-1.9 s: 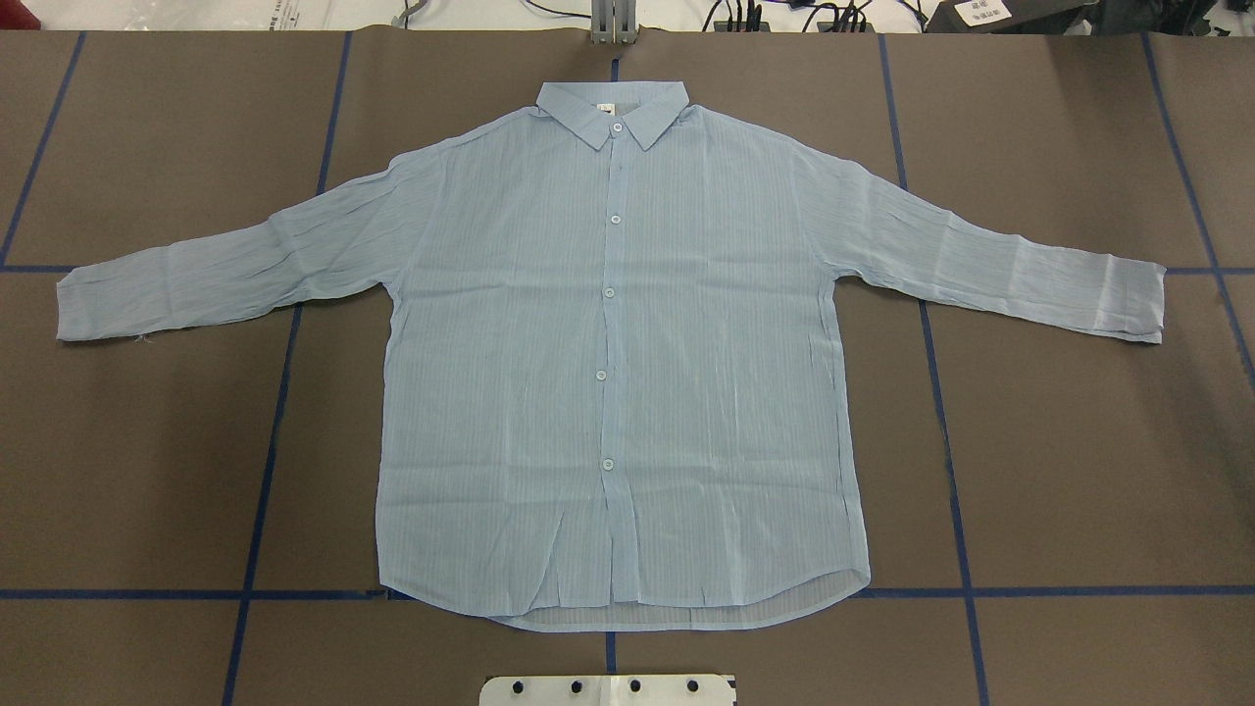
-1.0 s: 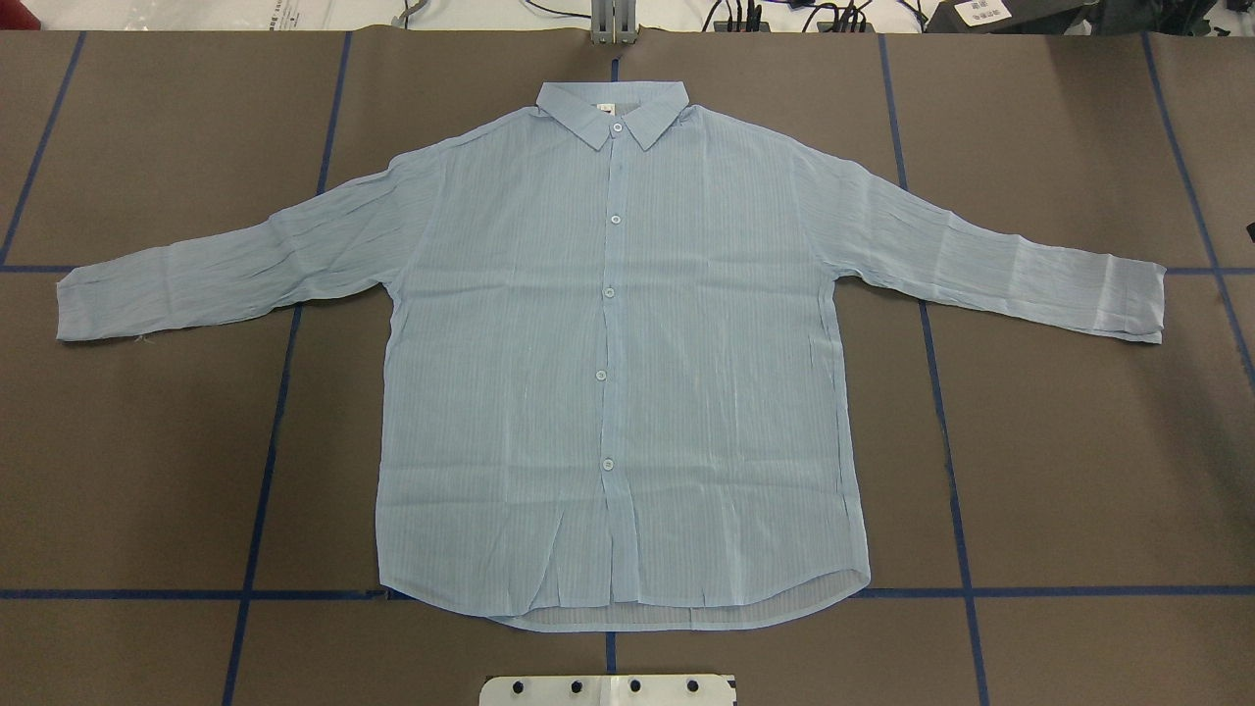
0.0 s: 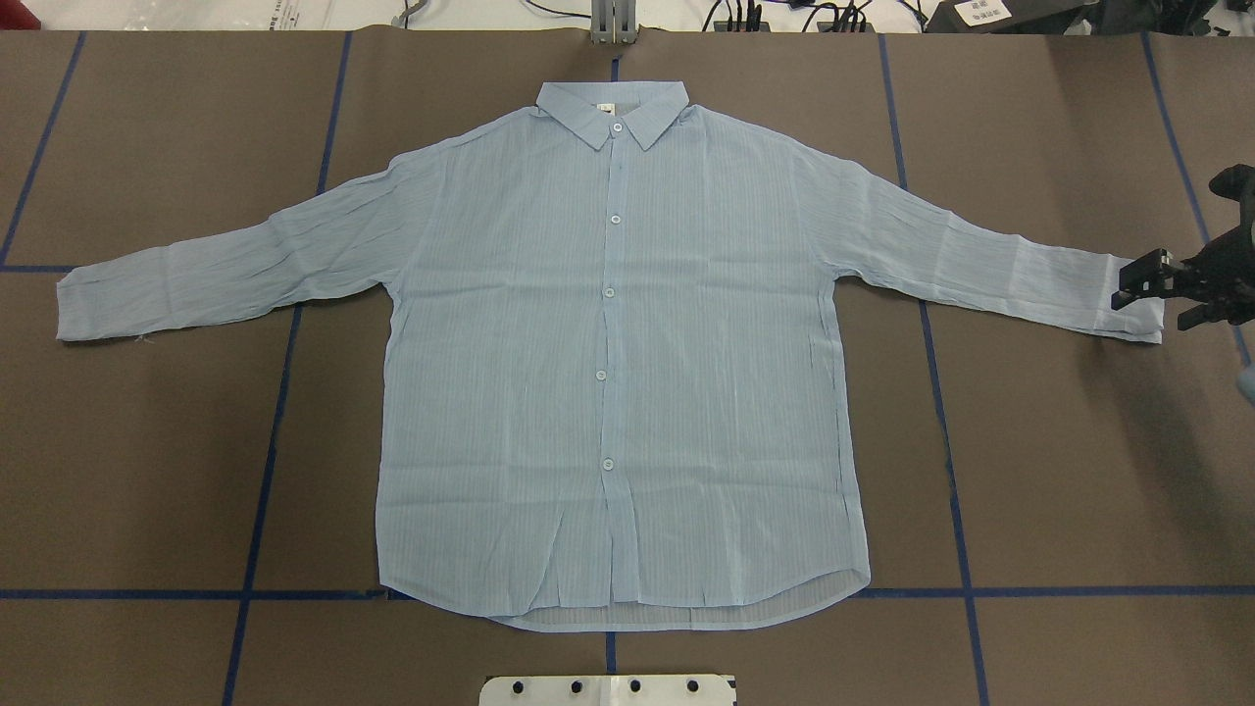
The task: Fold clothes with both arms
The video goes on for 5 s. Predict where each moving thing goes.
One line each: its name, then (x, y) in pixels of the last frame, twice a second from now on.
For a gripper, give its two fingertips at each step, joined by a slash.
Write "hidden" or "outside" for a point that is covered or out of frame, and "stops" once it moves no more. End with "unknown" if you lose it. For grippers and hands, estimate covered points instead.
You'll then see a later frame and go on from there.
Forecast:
light blue button-up shirt: (618, 349) (618, 349) (618, 349) (618, 349) (620, 349) (618, 349) (603, 352) (588, 354) (580, 358) stops
robot's left gripper: outside outside outside outside outside outside outside outside outside outside outside/(2, 261)
robot's right gripper: (1116, 304)/(1181, 323) (1136, 328)/(1194, 350) (1127, 317)/(1184, 339) (1124, 314)/(1174, 334) (1139, 322)/(1145, 324) (1119, 291)/(1121, 292) (962, 209)/(964, 210) (698, 158)/(700, 159) (546, 164)/(548, 165) (498, 186)/(526, 205) (473, 209)/(534, 256)

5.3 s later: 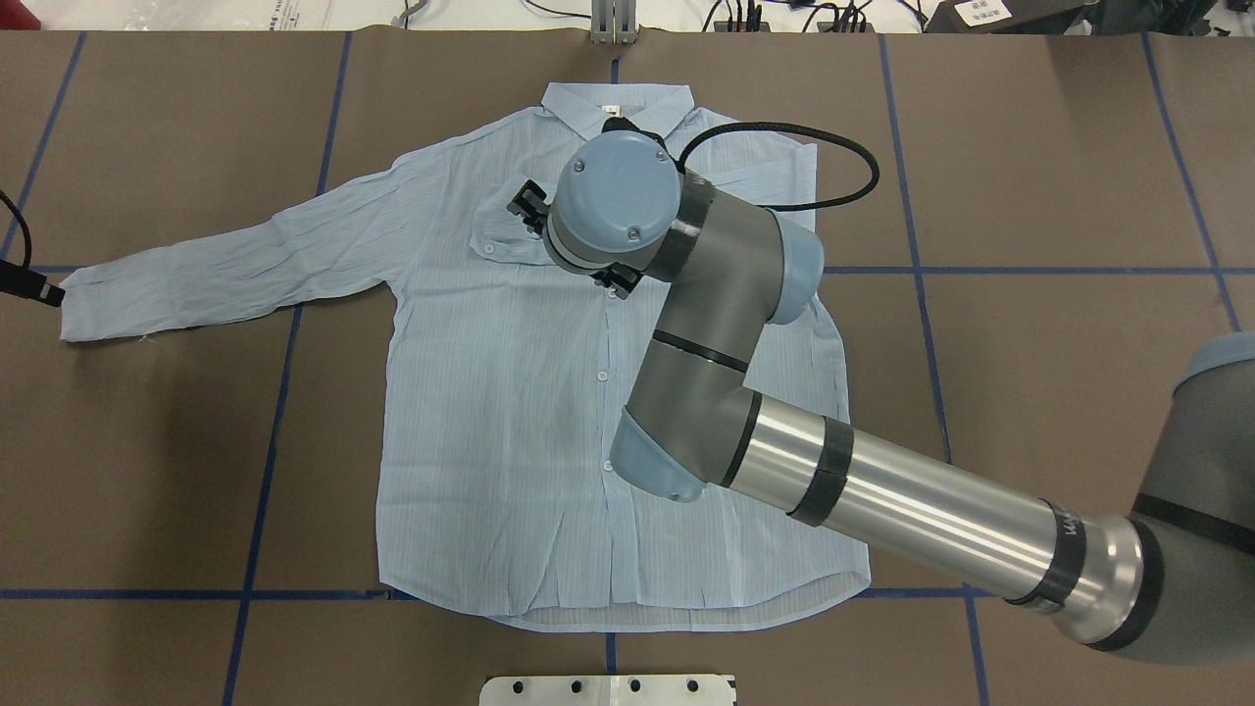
light blue button-up shirt: (578, 359) (578, 359) (580, 359) (581, 359) (582, 359) (601, 362) (616, 367) stops
robot's left gripper: outside/(57, 298) (34, 322)/(89, 330) (46, 334)/(94, 341) (70, 342)/(76, 343) (105, 311)/(106, 311) (286, 278)/(287, 278) (567, 243)/(569, 242) (662, 207)/(663, 206) (683, 216)/(706, 204) (682, 224)/(757, 181) (593, 270)/(665, 229)
robot's right gripper: (537, 228)/(598, 276) (578, 233)/(638, 281) (583, 236)/(643, 283) (585, 230)/(645, 278) (589, 229)/(649, 276) (669, 230)/(732, 269) (764, 228)/(829, 261) (780, 231)/(845, 265) (794, 238)/(858, 271) (773, 301)/(838, 338) (741, 434)/(806, 472)

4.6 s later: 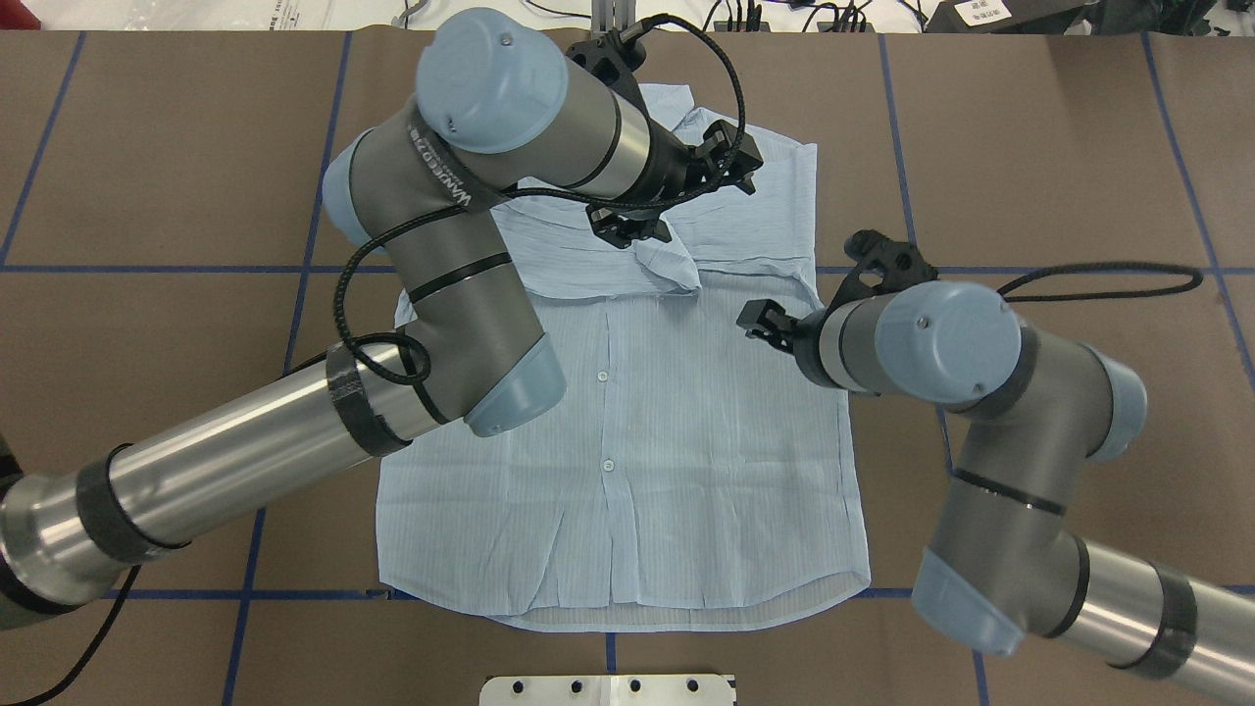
robot's left gripper: (667, 232)/(743, 189) (579, 276)/(651, 236) (563, 284)/(633, 245) (558, 288)/(628, 249) (558, 288)/(627, 249) (558, 289)/(627, 250) (501, 344)/(568, 309) (417, 480)/(486, 451) (380, 562)/(443, 537) (369, 589)/(423, 567) (394, 593)/(410, 585)
robot's right gripper: (753, 334)/(818, 371) (766, 466)/(832, 504) (816, 543)/(883, 585) (822, 546)/(885, 587) (828, 548)/(883, 583) (855, 562)/(859, 565) (862, 559)/(862, 559) (857, 555)/(857, 555) stops

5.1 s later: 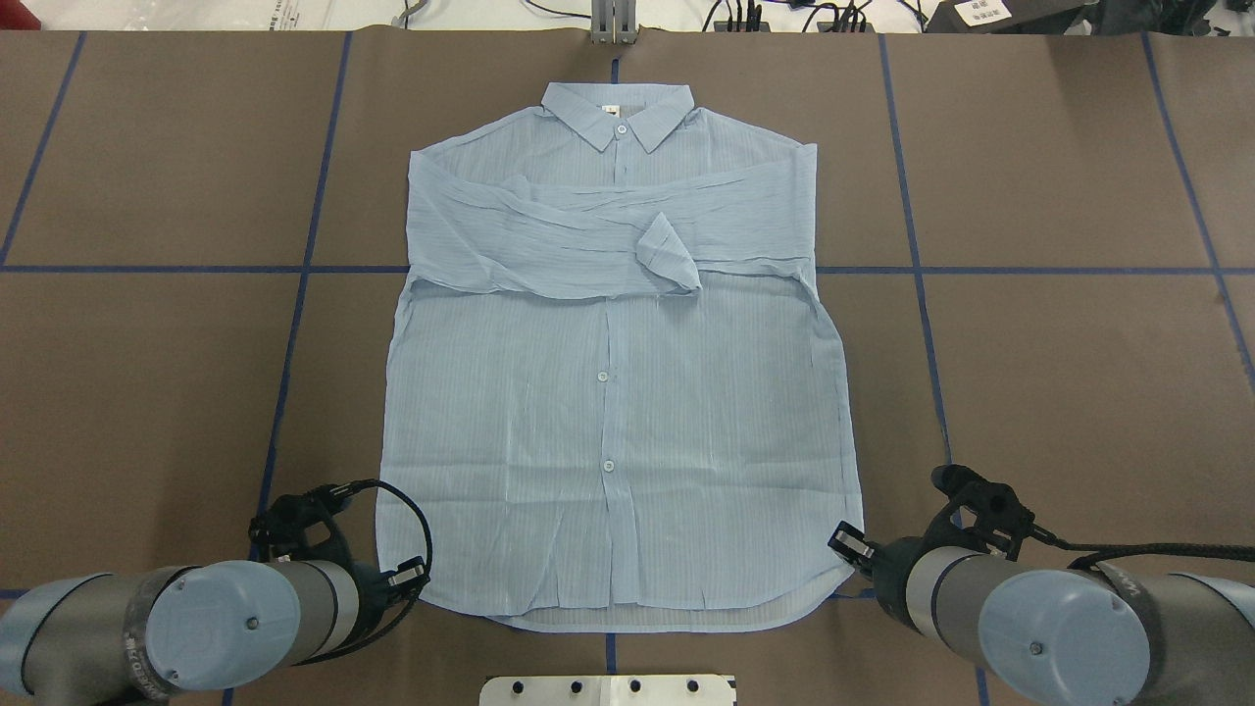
light blue button-up shirt: (620, 369) (620, 372) (624, 398) (628, 423) (628, 419) (622, 353) (618, 299) (613, 288) (608, 278) stops
robot's left gripper: (397, 591)/(407, 587) (402, 585)/(403, 585) (398, 588)/(398, 588) (394, 645)/(395, 645) (397, 579)/(397, 579) (391, 408)/(392, 408) (369, 280)/(369, 280) (390, 216)/(390, 216) (387, 183)/(388, 183) (389, 176)/(389, 175) (379, 177)/(395, 171)
robot's right gripper: (852, 555)/(853, 555) (852, 553)/(852, 553) (860, 544)/(860, 544) (894, 576)/(894, 576) (913, 531)/(913, 531) (854, 358)/(854, 359) (861, 226)/(861, 226) (819, 172)/(819, 173) (807, 167)/(808, 167) (808, 162)/(808, 163) (796, 152)/(812, 166)

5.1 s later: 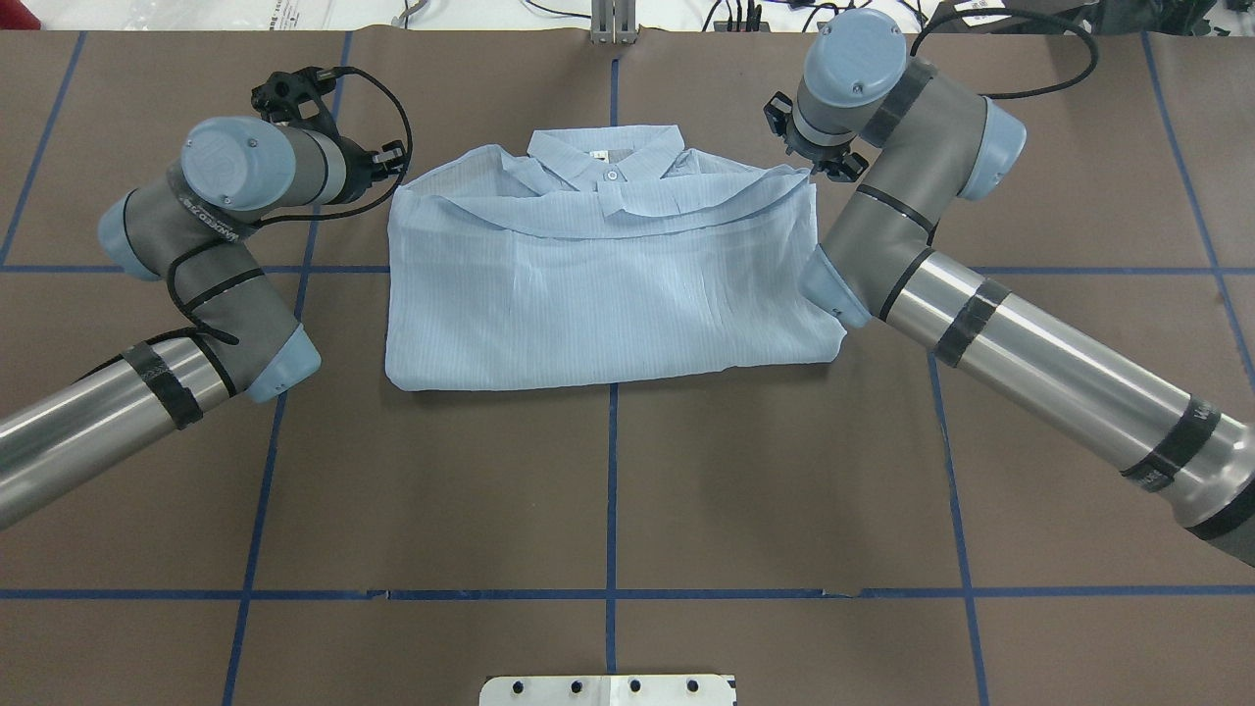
light blue button-up shirt: (608, 269) (608, 269) (608, 269) (608, 269) (614, 283) (622, 300) (639, 336) (694, 438) (706, 461) stops
robot's left gripper: (374, 178)/(399, 169) (369, 173)/(406, 160) (368, 170)/(406, 157) (368, 169)/(406, 156) (367, 170)/(404, 157) (367, 172)/(404, 159) (368, 171)/(405, 158) (374, 174)/(412, 160) (393, 274)/(432, 254) (427, 407)/(475, 380) (453, 436)/(496, 413)
robot's right gripper: (795, 151)/(817, 169) (795, 216)/(849, 259) (819, 290)/(874, 333) (808, 316)/(860, 356) (818, 335)/(833, 348) (825, 340)/(826, 340) (835, 509)/(835, 509) outside (809, 691)/outside (798, 471)/(869, 528) (803, 445)/(870, 502)

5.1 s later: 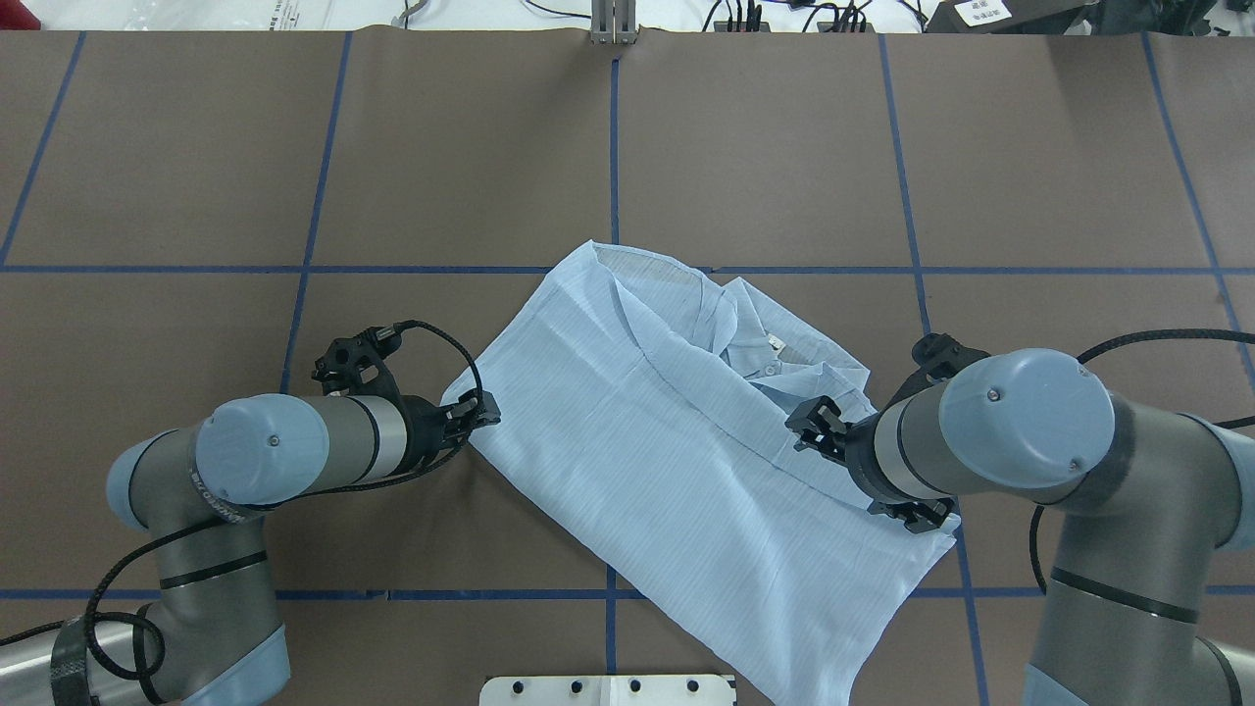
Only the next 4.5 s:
light blue button-up shirt: (706, 461) (665, 421) (625, 381) (595, 349) (584, 335) stops
robot's left gripper: (455, 436)/(497, 413) (476, 413)/(477, 412) (467, 237)/(468, 237) (478, 131)/(480, 130) (451, 147)/(489, 128) (414, 160)/(453, 143) stops
robot's right gripper: (803, 445)/(871, 502) (805, 447)/(872, 502) (806, 447)/(872, 503) (772, 431)/(836, 486) (694, 416)/(755, 465) (661, 481)/(736, 498) (634, 525)/(711, 520) (652, 514)/(727, 501) (710, 490)/(784, 477) (770, 492)/(847, 479)

